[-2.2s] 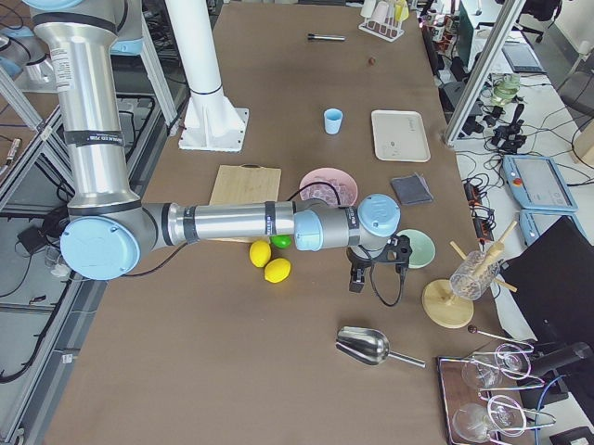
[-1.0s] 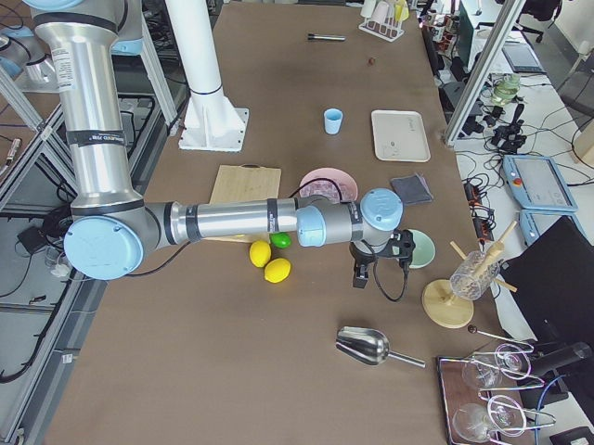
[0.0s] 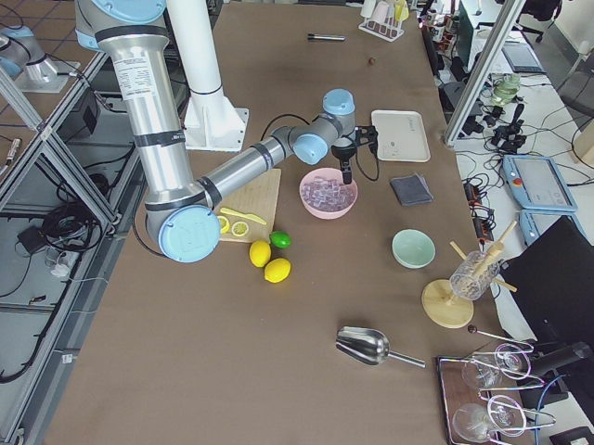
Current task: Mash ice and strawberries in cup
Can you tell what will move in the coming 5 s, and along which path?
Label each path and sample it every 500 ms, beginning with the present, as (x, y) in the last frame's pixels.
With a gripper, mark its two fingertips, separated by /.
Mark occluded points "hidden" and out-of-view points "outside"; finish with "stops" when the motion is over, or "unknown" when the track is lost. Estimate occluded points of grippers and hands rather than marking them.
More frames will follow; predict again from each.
clear ice cube: (321, 193) (321, 193) (321, 193) (321, 193) (321, 193) (326, 181) (332, 168) (337, 155) (338, 129) hidden hidden
robot's right gripper: (347, 164)/(349, 185) (333, 172)/(335, 190) (322, 183)/(323, 193) (322, 184)/(324, 192) (319, 188)/(322, 195) (319, 192)/(320, 197) (323, 184)/(324, 189) (339, 154)/(340, 160) (339, 118)/(339, 123) (336, 104)/(336, 109) (336, 106)/(336, 111)

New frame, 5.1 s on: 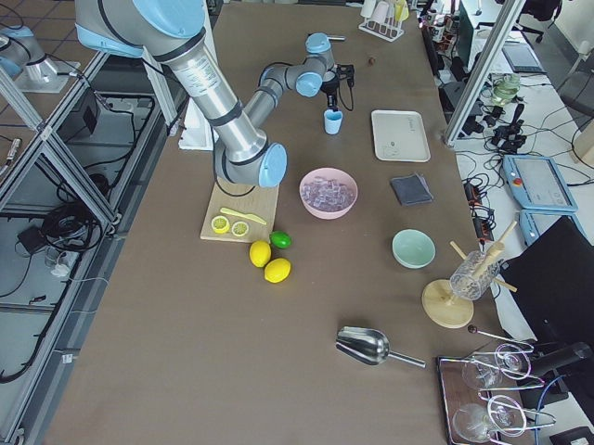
clear ice cube: (322, 206) (322, 206) (322, 206) (322, 206) (322, 206) (322, 206) (322, 205) (319, 203) (324, 190) (327, 168) (329, 144)
robot's right gripper: (336, 106)/(336, 111) (334, 102)/(334, 118) (334, 138)/(338, 156) (331, 184)/(337, 203) (326, 186)/(331, 205) (322, 190)/(327, 207) (318, 197)/(322, 209) (317, 199)/(319, 206) (319, 189)/(321, 195) (331, 138)/(333, 143) (333, 106)/(333, 111)

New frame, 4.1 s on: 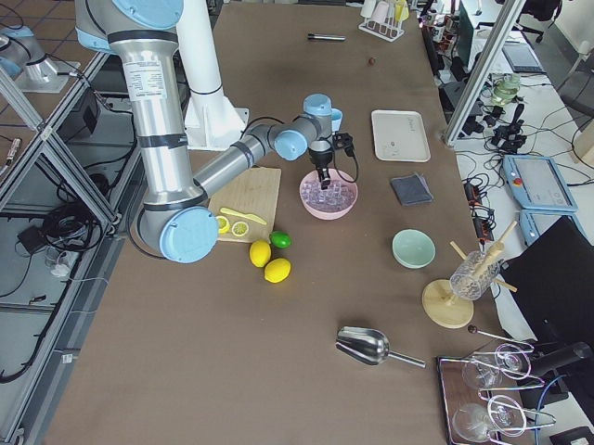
clear ice cube: (325, 187) (327, 163) (330, 139) (332, 115) hidden hidden hidden hidden hidden hidden hidden
robot's right gripper: (322, 182)/(324, 188) (332, 128)/(333, 134) (333, 105)/(333, 111) (334, 109)/(334, 115) (329, 119)/(330, 134) (328, 154)/(332, 168) (327, 171)/(331, 186) (329, 180)/(332, 194) (331, 185)/(335, 197) stops

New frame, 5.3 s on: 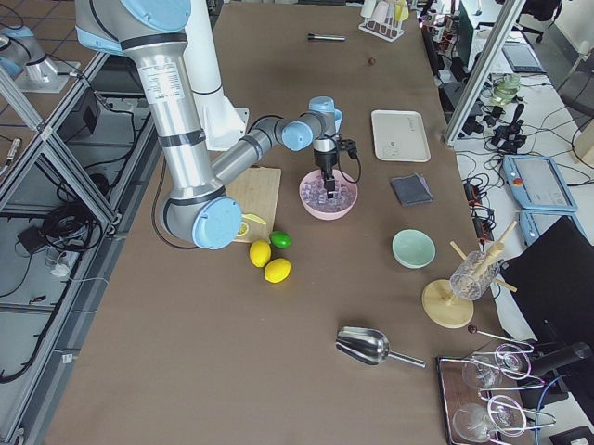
clear ice cube: (331, 197) (332, 193) (334, 177) (338, 138) (332, 113) (332, 106) (335, 109) hidden hidden hidden hidden
robot's left gripper: outside outside outside outside outside outside outside outside outside (357, 7)/(357, 14) (371, 20)/(370, 28)
robot's right gripper: (327, 190)/(330, 198) (328, 192)/(329, 195) (334, 176)/(335, 179) (336, 130)/(337, 134) (330, 102)/(330, 106) (331, 103)/(332, 107) (336, 107)/(336, 110) (336, 108)/(336, 116) (336, 104)/(337, 120) (363, 133)/(366, 151) (385, 173)/(392, 194)

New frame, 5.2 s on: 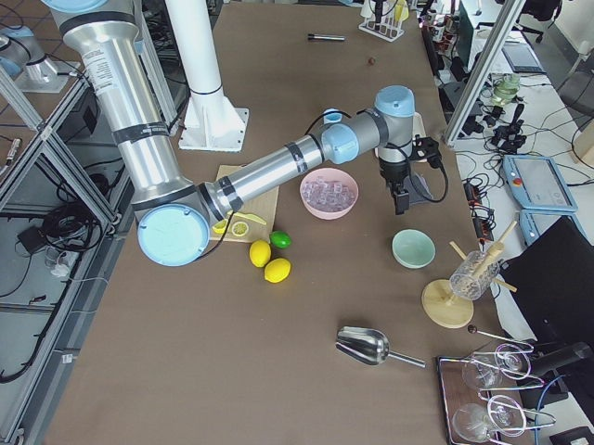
robot's left gripper: (376, 24)/(375, 33) (377, 40)/(375, 50) (374, 44)/(372, 54) (372, 47)/(371, 57) (371, 49)/(370, 59) (371, 52)/(369, 62) (371, 54)/(369, 64) (371, 55)/(369, 65) (371, 56)/(368, 66) (369, 59)/(367, 67) (369, 63)/(368, 66)
robot's right gripper: (390, 190)/(398, 213) (357, 240)/(363, 269) (325, 248)/(327, 279) (316, 260)/(315, 292) (317, 260)/(316, 293) (315, 260)/(313, 293) (314, 269)/(313, 302) stops

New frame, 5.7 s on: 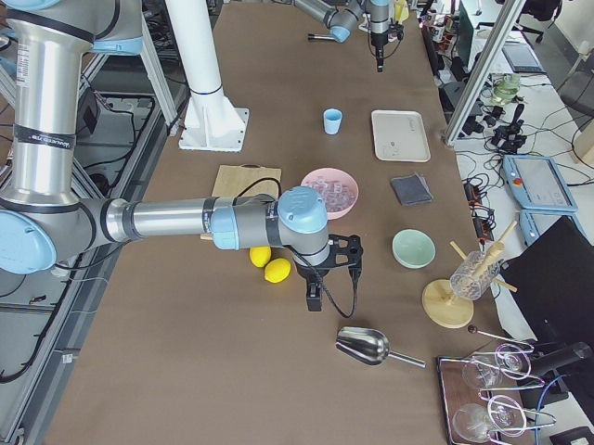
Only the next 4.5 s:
small red strawberry: (380, 70) (364, 84) (347, 98) (331, 112) hidden hidden hidden hidden hidden hidden
robot's left gripper: (377, 70)/(377, 74) (358, 94)/(359, 97) (336, 109)/(337, 112) (328, 112)/(329, 115) (328, 103)/(331, 110) (341, 66)/(344, 74) (347, 33)/(348, 42) (339, 27)/(340, 36) (331, 31)/(332, 38) (329, 36)/(329, 43)

